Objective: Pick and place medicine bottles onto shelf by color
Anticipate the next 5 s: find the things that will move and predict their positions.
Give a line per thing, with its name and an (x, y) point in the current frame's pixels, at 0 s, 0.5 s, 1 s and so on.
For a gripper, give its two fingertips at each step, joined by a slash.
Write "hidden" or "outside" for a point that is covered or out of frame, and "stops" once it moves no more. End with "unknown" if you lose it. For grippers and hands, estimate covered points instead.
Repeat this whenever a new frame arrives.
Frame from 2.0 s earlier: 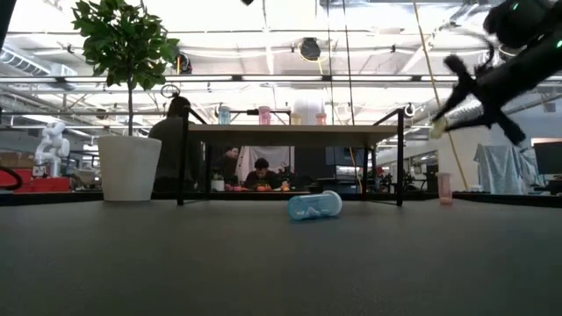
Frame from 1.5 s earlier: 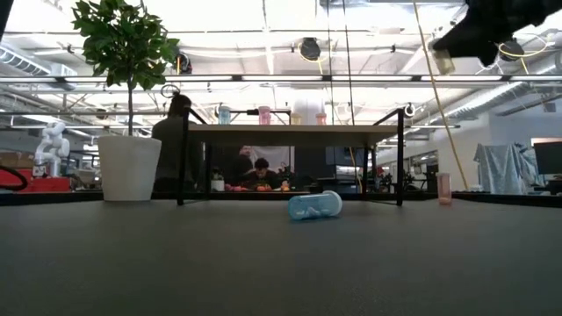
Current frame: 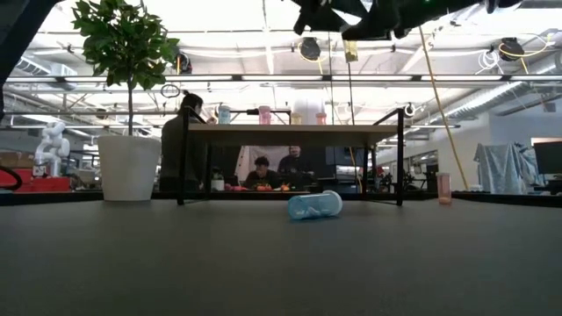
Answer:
yellow medicine bottle: (350, 47) (352, 47) (352, 48) (343, 52) (335, 57) (325, 66) (312, 91) (299, 115) (295, 117) stops
left gripper: (369, 17)/(352, 29) (362, 24)/(351, 34) (358, 28)/(351, 35) (351, 35)/(344, 41) (344, 41)/(336, 46) (336, 51)/(328, 56) (324, 79)/(315, 83) (313, 107)/(302, 109) (306, 111)/(292, 111) (306, 107)/(292, 110) (308, 70)/(292, 80)
right gripper: (342, 35)/(345, 39) (343, 36)/(347, 40) (344, 37)/(349, 42) (349, 44)/(354, 51) (353, 52)/(360, 59) (357, 57)/(365, 65) (362, 54)/(371, 63) (367, 50)/(376, 61) (366, 48)/(375, 60) (366, 48)/(375, 60) (364, 39)/(370, 54)

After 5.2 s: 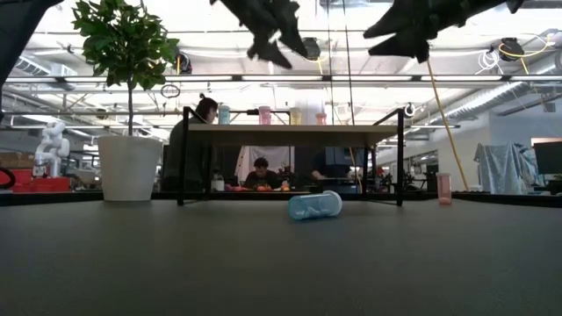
left gripper: (308, 55)/(292, 68) (249, 43)/(235, 51) (189, 31)/(179, 35) (166, 25)/(159, 25) (289, 41)/(284, 43) (351, 45)/(349, 49) (359, 54)/(356, 58) (353, 55)/(351, 61) stops

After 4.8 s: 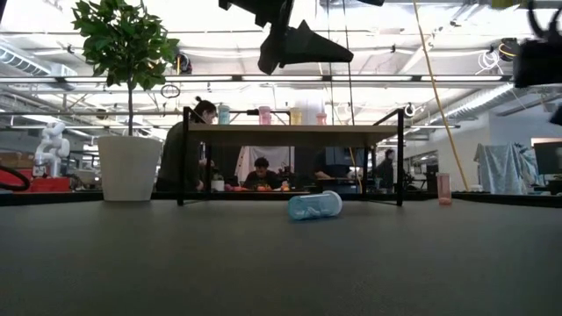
salmon pink medicine bottle: hidden (440, 125) (393, 25) (368, 0) (355, 1) hidden hidden hidden hidden hidden hidden
left gripper: (354, 54)/(351, 61) (355, 54)/(353, 61) (370, 39)/(368, 44) (372, 27)/(369, 32) (363, 9)/(357, 17) outside outside outside outside outside outside
right gripper: outside (438, 104)/(447, 110) (390, 9)/(404, 14) (362, 0)/(374, 0) (348, 0)/(359, 0) outside outside outside outside outside (345, 0)/(347, 6)

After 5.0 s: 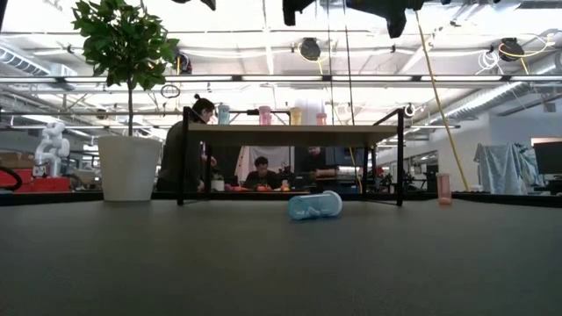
salmon pink medicine bottle: hidden (350, 2) (349, 0) (349, 1) (350, 1) (350, 1) (344, 14) (330, 45) (330, 78) (327, 103) (324, 110)
left gripper: outside (355, 0)/(348, 0) (359, 0)/(351, 2) (358, 0)/(350, 1) (357, 0)/(349, 0) (357, 0)/(349, 0) (351, 9)/(343, 11) (338, 32)/(330, 37) (338, 63)/(330, 68) (336, 90)/(327, 94) (333, 97)/(324, 101)
right gripper: (345, 0)/(347, 6) (349, 12)/(349, 24) (346, 6)/(346, 16) (346, 8)/(346, 20) (347, 11)/(347, 23) (346, 10)/(347, 22) (353, 17)/(355, 30) (372, 35)/(376, 51) (380, 43)/(385, 60) (381, 46)/(388, 63) (382, 48)/(389, 64)

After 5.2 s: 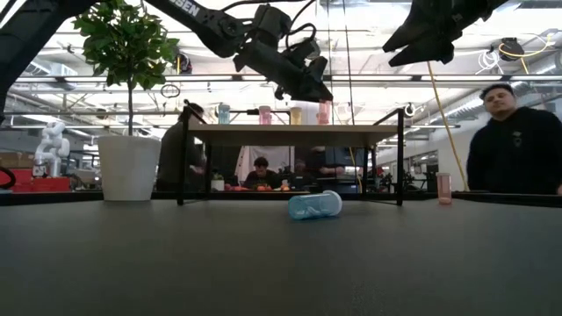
left gripper: (334, 97)/(324, 101) (332, 97)/(322, 100) (335, 103)/(325, 106) (336, 106)/(326, 109) (335, 106)/(326, 109) (335, 105)/(326, 109) (337, 105)/(321, 110) (336, 88)/(320, 94) (314, 57)/(301, 63) (286, 51)/(276, 56) (271, 66)/(265, 68)
right gripper: (382, 48)/(389, 64) (381, 47)/(388, 63) (381, 46)/(388, 62) (381, 46)/(387, 61) (381, 46)/(387, 61) (381, 46)/(387, 61) (381, 46)/(387, 61) (379, 42)/(386, 59) (356, 54)/(364, 66) (333, 87)/(339, 91) (330, 115)/(334, 117)

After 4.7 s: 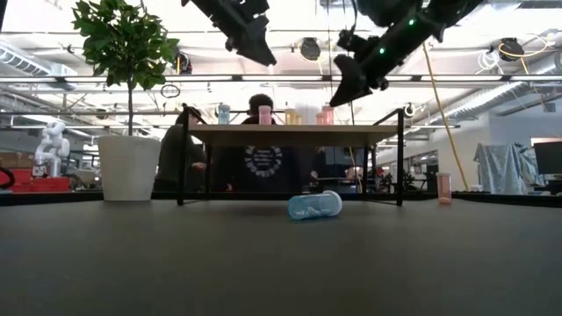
left gripper: (276, 62)/(269, 65) (267, 68)/(263, 71) (269, 68)/(264, 70) (283, 88)/(279, 91) (287, 98)/(283, 101) (297, 96)/(290, 98) (304, 104)/(294, 107) (299, 110)/(284, 112) (299, 110)/(284, 112) (301, 108)/(291, 110) (304, 106)/(299, 108)
right gripper: (329, 104)/(334, 106) (330, 124)/(335, 126) (328, 126)/(332, 128) (338, 77)/(341, 79) (336, 67)/(339, 69) stops

